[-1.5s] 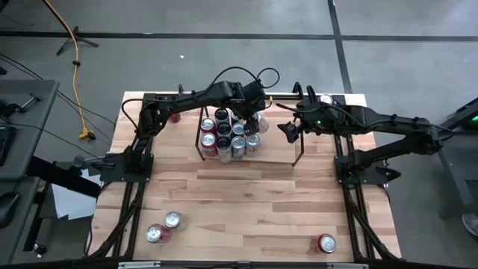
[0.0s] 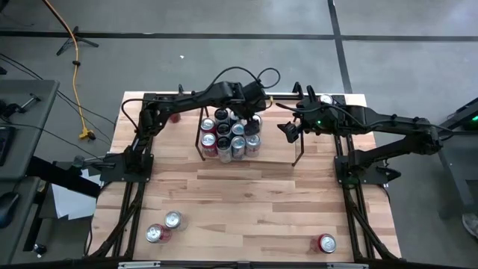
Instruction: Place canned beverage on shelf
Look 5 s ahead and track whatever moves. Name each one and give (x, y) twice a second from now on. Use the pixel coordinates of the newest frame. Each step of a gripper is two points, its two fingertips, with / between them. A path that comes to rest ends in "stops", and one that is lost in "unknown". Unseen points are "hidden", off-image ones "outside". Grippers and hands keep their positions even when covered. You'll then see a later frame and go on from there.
robot's left gripper: (253, 115)/(257, 127) (250, 105)/(253, 118) (234, 105)/(235, 119) (194, 109)/(194, 119) (180, 102)/(180, 112) (185, 102)/(185, 112) stops
robot's right gripper: (278, 125)/(292, 115) (277, 120)/(291, 110) (277, 120)/(291, 110) (264, 124)/(278, 115) (266, 115)/(278, 113) (266, 117)/(267, 117) (262, 118)/(262, 118) (251, 116)/(255, 112) (251, 121)/(258, 108) (248, 125)/(255, 113) (249, 126)/(256, 113)

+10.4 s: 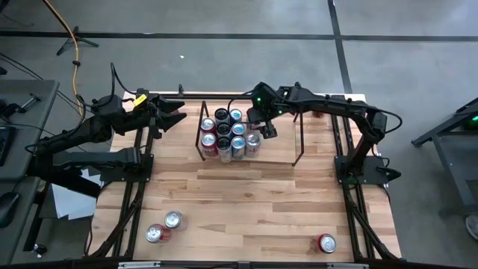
robot's left gripper: (185, 104)/(186, 113) (185, 104)/(186, 113) (185, 104)/(186, 114) (186, 105)/(186, 114) (186, 105)/(186, 115) (186, 105)/(186, 114) (186, 105)/(186, 115) (185, 105)/(187, 114) (185, 105)/(187, 116) (193, 112)/(193, 123) (183, 99)/(191, 102)
robot's right gripper: (255, 128)/(251, 113) (252, 118)/(253, 103) (254, 112)/(257, 98) (257, 105)/(257, 104) (255, 111)/(255, 111) (253, 115)/(253, 115) (253, 115)/(253, 115) (264, 112)/(264, 112) (265, 125)/(265, 125) stops

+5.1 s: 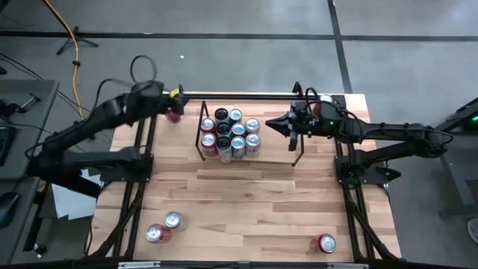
red soda can: (172, 113) (172, 113) (172, 113) (173, 112) (175, 109) (176, 103) (177, 98) (207, 96) (250, 107) (249, 110) (248, 112)
robot's left gripper: (175, 98)/(186, 100) (158, 101)/(172, 100) (160, 107)/(172, 104) (164, 108)/(176, 104) (166, 109)/(178, 107) (167, 110)/(179, 108) (166, 99)/(176, 97) (186, 65)/(196, 70) (245, 96)/(250, 107) (247, 101)/(251, 113) (242, 102)/(246, 115)
robot's right gripper: (265, 122)/(265, 122) (265, 124)/(265, 124) (265, 124)/(265, 124) (265, 125)/(265, 125) (265, 125)/(265, 125) (265, 125)/(265, 125) (265, 125)/(265, 125) (268, 121)/(268, 121) (274, 116)/(274, 116) (272, 115)/(274, 106) (253, 126)/(257, 106)

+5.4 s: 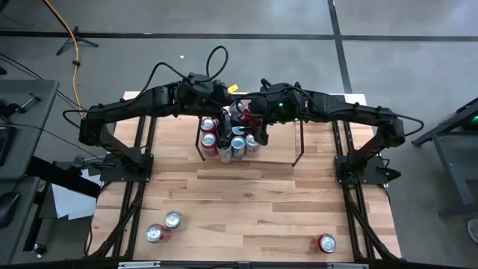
red soda can: (246, 114) (247, 114) (280, 116) (276, 145) (279, 149) (276, 146) (275, 143) (274, 140) (273, 137) (267, 135) (261, 135)
robot's left gripper: (243, 105)/(246, 117) (242, 103)/(246, 117) (222, 98)/(227, 111) (197, 90)/(203, 100) (188, 86)/(193, 96) (188, 86)/(194, 96) (188, 86)/(194, 96) (191, 86)/(197, 98) (238, 100)/(239, 116) (259, 119)/(255, 138) (262, 120)/(258, 139)
robot's right gripper: (240, 129)/(244, 109) (244, 125)/(246, 110) (277, 128)/(282, 114) (267, 151)/(278, 143) (270, 150)/(284, 148) (270, 146)/(284, 144) (268, 146)/(282, 143) (271, 150)/(286, 144) (269, 147)/(279, 133) (265, 143)/(273, 129) (261, 145)/(268, 130)

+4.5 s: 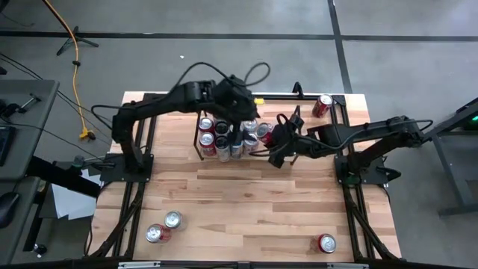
red soda can: (267, 135) (261, 135) (259, 136) (259, 135) (259, 134) (258, 134) (260, 122) (267, 119) (272, 128) (265, 133) (266, 135)
robot's left gripper: (259, 119)/(255, 138) (262, 120)/(258, 139) (263, 124)/(258, 143) (262, 127)/(259, 140) (262, 125)/(259, 138) (262, 125)/(259, 137) (260, 121)/(257, 134) (264, 107)/(264, 120) (267, 120)/(267, 131) (262, 123)/(263, 135) (263, 127)/(263, 139)
robot's right gripper: (265, 143)/(273, 129) (261, 145)/(268, 130) (258, 146)/(264, 130) (258, 146)/(264, 129) (258, 145)/(264, 129) (258, 145)/(264, 129) (263, 148)/(269, 127) (302, 126)/(315, 106) (304, 131)/(318, 115) (292, 140)/(306, 125) (291, 140)/(305, 125)

